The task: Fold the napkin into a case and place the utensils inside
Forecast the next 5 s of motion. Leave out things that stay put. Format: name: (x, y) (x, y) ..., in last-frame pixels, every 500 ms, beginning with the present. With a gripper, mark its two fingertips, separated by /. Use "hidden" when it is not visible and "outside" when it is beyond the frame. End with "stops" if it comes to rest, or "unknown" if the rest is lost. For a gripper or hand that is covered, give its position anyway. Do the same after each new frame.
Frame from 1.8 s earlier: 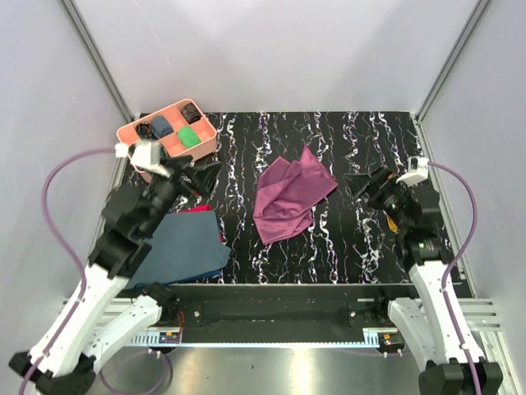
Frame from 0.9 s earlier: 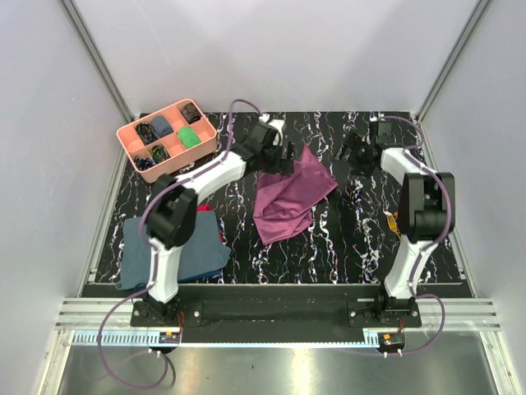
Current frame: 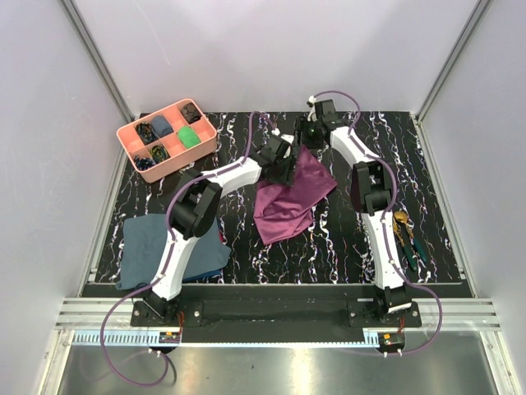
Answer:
magenta satin napkin: (290, 195) (288, 173) (285, 150) (282, 182) (284, 201) (290, 213) (305, 208) (303, 195) (302, 190) (302, 190) (314, 187)
robot's left gripper: (278, 179)/(292, 182) (283, 177)/(283, 177) (263, 133)/(263, 133) (244, 138)/(244, 138) (243, 138)/(243, 138) (235, 147)/(235, 147) (260, 130)/(260, 130) (239, 148)/(261, 143) (253, 192)/(271, 189) (261, 202)/(278, 199) (262, 193)/(281, 189)
robot's right gripper: (291, 144)/(305, 146) (305, 146)/(305, 146) (349, 119)/(349, 119) (366, 168)/(366, 168) (401, 167)/(401, 167) (426, 177)/(426, 177) (373, 145)/(373, 145) (359, 136)/(384, 144) (360, 199)/(370, 205) (350, 195)/(353, 197) (366, 180)/(370, 184)

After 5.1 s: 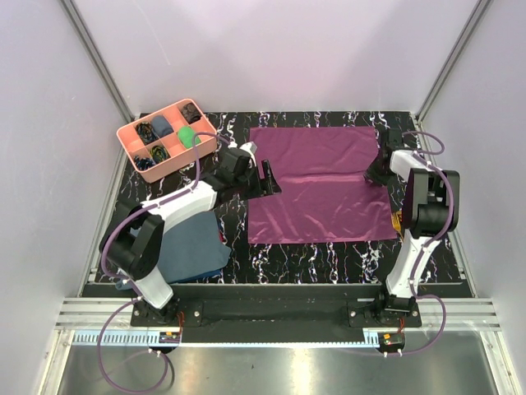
robot's left gripper: (262, 194)/(280, 191) (258, 197)/(276, 194) (258, 220)/(270, 217) (249, 228)/(262, 224) (251, 228)/(266, 225) (252, 227)/(266, 223) (252, 227)/(266, 224) (244, 237)/(260, 235) (243, 247)/(256, 245) (240, 249)/(251, 247) (243, 249)/(248, 248)
robot's right gripper: (367, 179)/(372, 183) (361, 166)/(383, 181) (357, 189)/(379, 204) (379, 188)/(399, 207) (376, 223)/(389, 235) (386, 235)/(393, 243) (386, 236)/(392, 243) (387, 236)/(388, 237) (383, 231)/(384, 233) stops

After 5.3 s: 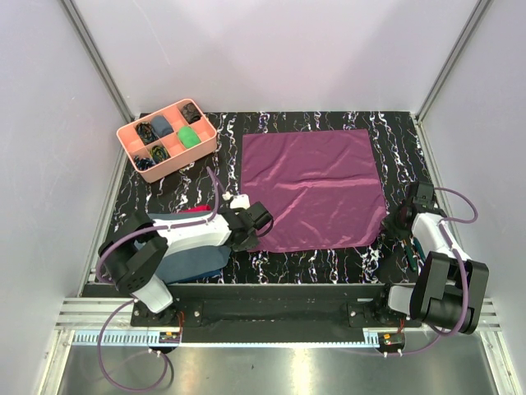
magenta satin napkin: (311, 192) (311, 190) (311, 190) (311, 191) (310, 191) (313, 189) (329, 182) (316, 196) (304, 215) (306, 212) (308, 209)
robot's left gripper: (248, 246)/(249, 246) (252, 229)/(252, 229) (238, 245)/(245, 245) (238, 251)/(252, 248) (240, 251)/(246, 249) (247, 239)/(247, 239) (240, 158)/(240, 158) (226, 142)/(226, 142) (243, 127)/(243, 127) (247, 129)/(247, 129) (245, 176)/(245, 176)
robot's right gripper: (382, 228)/(382, 229) (383, 215)/(383, 215) (380, 216)/(380, 216) (379, 218)/(379, 219) (378, 219)/(378, 219) (378, 215)/(378, 215) (419, 163)/(419, 163) (434, 160)/(435, 161) (391, 152)/(391, 153) (381, 147)/(381, 147) (377, 179)/(377, 179)

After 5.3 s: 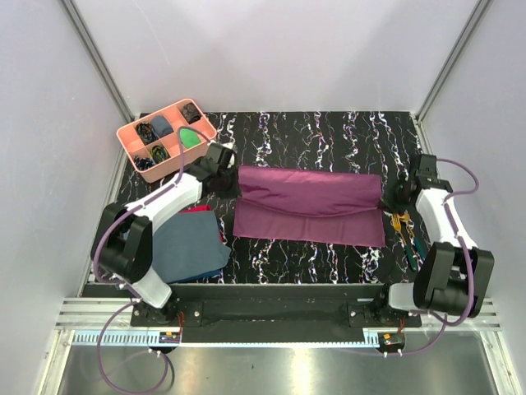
robot's left gripper: (241, 195)/(241, 195) (240, 213)/(240, 213) (240, 220)/(240, 220) (239, 225)/(239, 225) (239, 226)/(239, 226) (231, 224)/(242, 224) (250, 215)/(250, 215) (244, 227)/(244, 227) (247, 187)/(248, 186) (257, 174)/(257, 174) (245, 174)/(246, 174)
robot's right gripper: (378, 205)/(378, 205) (380, 226)/(380, 226) (381, 235)/(381, 235) (382, 236)/(382, 236) (379, 243)/(379, 244) (373, 223)/(391, 246) (377, 222)/(382, 228) (380, 244)/(381, 245) (377, 204)/(386, 216) (375, 183)/(379, 186) (378, 186)/(382, 190)

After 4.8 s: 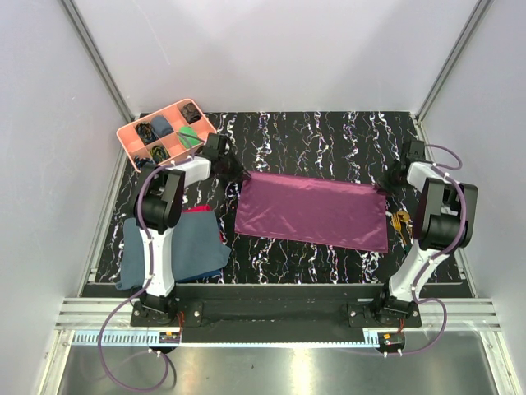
magenta satin napkin: (311, 211) (311, 210) (311, 209) (311, 209) (314, 209) (313, 208) (303, 206) (292, 204) (285, 204) stops
robot's left gripper: (250, 176)/(250, 176) (244, 172)/(247, 170) (253, 174)/(257, 173) (248, 198)/(252, 197) (248, 198)/(252, 197) (253, 202)/(257, 201) (253, 200)/(257, 198) (248, 204)/(253, 203) (244, 212)/(247, 210) stops
robot's right gripper: (376, 187)/(379, 190) (379, 180)/(389, 188) (379, 198)/(392, 207) (377, 210)/(388, 216) (382, 212)/(382, 212) (395, 205)/(395, 205) (333, 191)/(333, 191) (286, 189)/(286, 189) (268, 188)/(268, 188) (263, 190)/(263, 190) (254, 189)/(261, 192)

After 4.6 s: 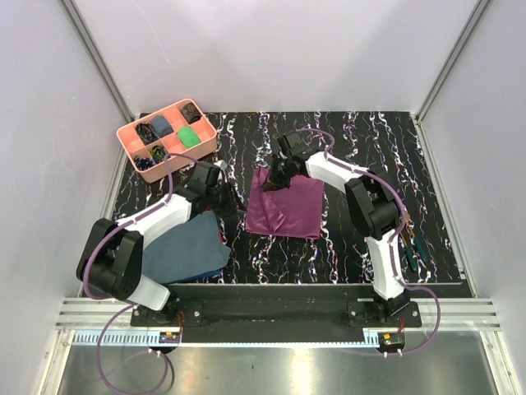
magenta satin napkin: (285, 204) (285, 204) (285, 204) (285, 205) (285, 205) (283, 206) (282, 208) (286, 209) (293, 210) stops
robot's left gripper: (242, 212)/(246, 210) (240, 214)/(246, 212) (246, 214)/(251, 212) (246, 221)/(253, 218) (247, 224)/(252, 222) (248, 226)/(251, 225) (233, 214)/(243, 210) (247, 220)/(255, 218) (251, 221)/(262, 218) (246, 196)/(254, 194) (251, 187)/(258, 185)
robot's right gripper: (262, 190)/(262, 190) (255, 187)/(267, 192) (280, 200)/(288, 203) (278, 215)/(285, 219) (276, 217)/(283, 222) (261, 219)/(267, 223) (271, 208)/(278, 212) (296, 227)/(300, 229) (319, 209)/(327, 213) (269, 221)/(280, 221) (264, 233)/(273, 233)

